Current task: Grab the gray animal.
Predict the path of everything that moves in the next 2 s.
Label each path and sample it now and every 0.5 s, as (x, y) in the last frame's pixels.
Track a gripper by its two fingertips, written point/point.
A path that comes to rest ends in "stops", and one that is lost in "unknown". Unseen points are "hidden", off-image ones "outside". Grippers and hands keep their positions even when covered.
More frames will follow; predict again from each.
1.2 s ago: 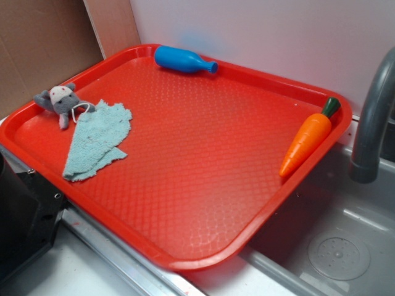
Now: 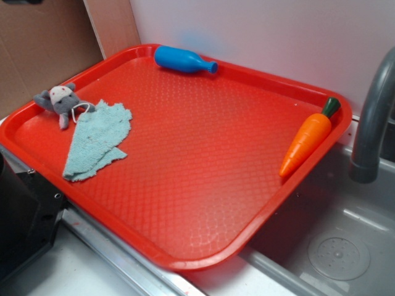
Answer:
gray plush animal: (62, 104) (62, 104) (62, 104) (56, 109) (52, 111)
robot's right gripper: outside/(31, 3) (16, 65)/(68, 58) (31, 94)/(75, 85) (43, 111)/(69, 105) (42, 108)/(66, 102)

